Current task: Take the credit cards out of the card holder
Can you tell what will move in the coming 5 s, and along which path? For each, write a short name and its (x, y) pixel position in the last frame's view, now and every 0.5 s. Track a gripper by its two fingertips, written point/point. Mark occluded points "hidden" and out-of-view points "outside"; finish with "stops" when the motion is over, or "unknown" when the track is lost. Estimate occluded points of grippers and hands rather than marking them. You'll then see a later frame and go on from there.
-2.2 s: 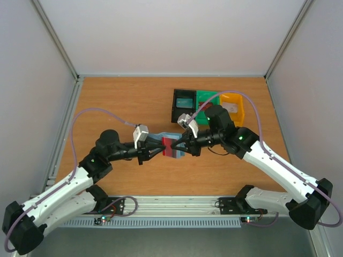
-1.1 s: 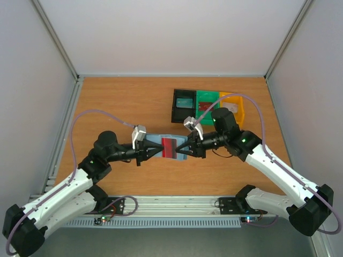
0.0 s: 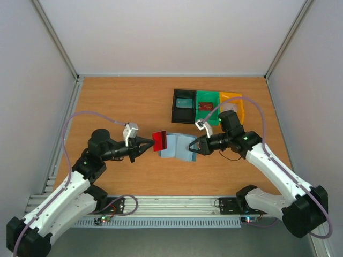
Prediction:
blue card holder: (177, 147) (179, 162) (184, 162) stops
red credit card: (160, 141) (158, 137) (167, 152) (168, 155) (168, 156) (176, 155) (174, 167) (173, 163) (172, 157) (168, 142) (140, 117)
robot's left gripper: (153, 142)/(153, 142) (152, 139)/(152, 139) (161, 154)/(161, 154) (161, 157)/(161, 157) (162, 158)/(162, 158) (158, 160)/(155, 170) (163, 155)/(164, 167) (165, 160)/(165, 160) (165, 156)/(165, 156) (162, 144)/(162, 144) (134, 120)/(134, 120)
robot's right gripper: (187, 148)/(187, 147) (186, 161)/(187, 161) (194, 153)/(203, 152) (183, 150)/(188, 138) (168, 156)/(168, 151) (176, 153)/(176, 153) (172, 166)/(171, 166) (170, 162)/(170, 161) (169, 156)/(169, 156) (169, 150)/(169, 132) (165, 123)/(171, 100)

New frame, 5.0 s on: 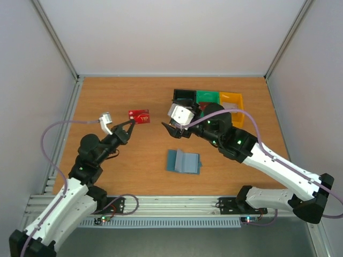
red credit card: (139, 116) (123, 115) (124, 115) (125, 115) (139, 114) (206, 106) stops
robot's left gripper: (133, 120)/(133, 120) (118, 119)/(118, 119) (119, 120)/(119, 120) (120, 120)/(120, 120) (117, 127)/(119, 117) (101, 136)/(110, 126) (93, 140)/(107, 129) (94, 141)/(108, 130) (94, 142)/(109, 131) (95, 142)/(109, 131) (108, 136)/(123, 129)
robot's right gripper: (165, 123)/(170, 100) (137, 134)/(135, 120) (130, 120)/(128, 115) (128, 116)/(127, 115) (142, 111)/(142, 111) (212, 95)/(212, 94) (211, 101)/(211, 101) (209, 102)/(209, 101) (207, 99)/(206, 96) (207, 103)/(204, 95) (210, 76)/(221, 63)

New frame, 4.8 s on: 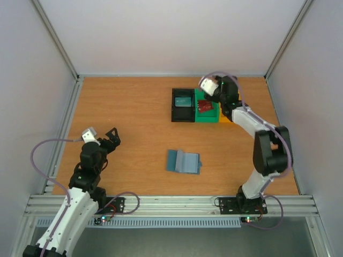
blue card holder: (184, 162) (184, 162) (183, 162) (180, 162) (175, 162) stops
robot's left gripper: (101, 139)/(115, 129) (141, 150)/(154, 149) (159, 164)/(172, 164) (169, 159)/(182, 158) (170, 158)/(182, 158) (170, 158)/(180, 158) (169, 157)/(181, 158) (169, 156)/(179, 156) (167, 158)/(177, 160) (167, 160)/(176, 167) (169, 161)/(169, 161)
robot's right gripper: (208, 89)/(211, 75) (201, 114)/(210, 110) (196, 164)/(202, 162) (190, 165)/(195, 163) (185, 164)/(192, 162) (181, 163)/(188, 161) (177, 162)/(185, 160) (174, 158)/(182, 158) stops

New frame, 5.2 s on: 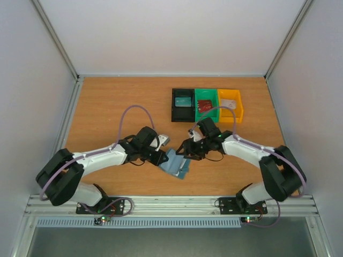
blue card holder: (175, 164) (176, 141) (175, 130) (172, 129) (171, 128) (170, 127) (170, 128) (170, 127) (170, 128) (170, 128) (171, 131)
robot's left gripper: (167, 159)/(167, 159) (163, 136)/(163, 137) (159, 130)/(159, 130) (156, 130)/(156, 130) (155, 130)/(155, 130) (154, 130)/(155, 130) (156, 131)/(156, 132) stops
robot's right gripper: (177, 155)/(184, 154) (194, 137)/(200, 132) (195, 137)/(199, 127) (190, 137)/(193, 128) (193, 142)/(195, 130) (193, 138)/(195, 125) (189, 132)/(193, 118) (193, 140)/(196, 122) (189, 131)/(190, 122) (186, 130)/(188, 122) (175, 133)/(176, 124)

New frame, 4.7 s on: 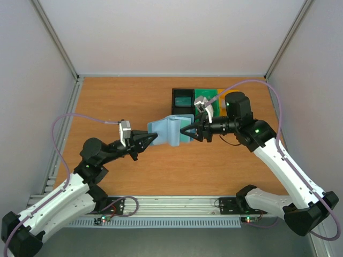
blue card holder: (171, 130) (171, 131) (170, 131) (164, 133) (161, 135) (163, 137) (170, 134) (182, 126) (162, 137) (161, 136) (172, 128)
teal credit card: (183, 131) (182, 132) (180, 132) (175, 134) (171, 136) (173, 138) (174, 139) hidden hidden hidden (185, 127)
robot's left gripper: (156, 133)/(156, 133) (155, 133)/(155, 134) (155, 130)/(160, 138) (155, 130)/(163, 142) (158, 134)/(161, 138) (160, 138)/(161, 139) (147, 128)/(154, 133) (143, 128)/(154, 136) (149, 121)/(164, 130) (142, 120)/(159, 130) (133, 122)/(151, 130)
robot's right gripper: (181, 132)/(183, 123) (173, 131)/(173, 126) (174, 130)/(174, 128) (166, 132)/(167, 131) (163, 134)/(163, 133) (174, 137)/(175, 133) (180, 136)/(181, 135) (193, 125)/(194, 124) (170, 137)/(171, 137) (168, 136)/(169, 135) (183, 128)/(184, 127)

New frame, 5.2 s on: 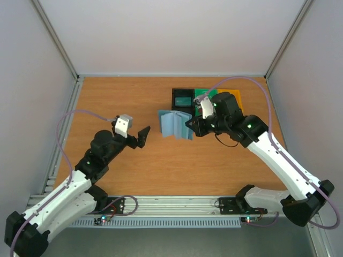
blue card holder: (175, 125) (167, 126) (160, 135) (156, 139) (157, 139) (159, 139) (162, 139) (161, 142) (156, 135) (153, 131) (152, 131)
teal credit card: (185, 127) hidden (166, 142) (165, 142) (166, 141) (169, 141) (171, 141) (172, 144) (165, 133) (162, 129) (162, 128)
robot's left gripper: (130, 118)/(149, 127) (166, 134)/(170, 143) (156, 135)/(159, 139) (156, 138)/(158, 145) (158, 138)/(159, 141) (159, 138)/(160, 142) (143, 125)/(154, 137) (152, 137)/(156, 148) (149, 136)/(150, 137) (147, 135)/(148, 135) (147, 135)/(148, 135)
robot's right gripper: (187, 124)/(187, 123) (177, 124)/(178, 123) (167, 134)/(168, 133) (167, 141)/(167, 140) (169, 136)/(169, 135) (172, 133)/(172, 132) (175, 135)/(176, 134) (177, 141)/(177, 139) (187, 134)/(191, 120) (169, 136)/(173, 124) (164, 132)/(167, 124)

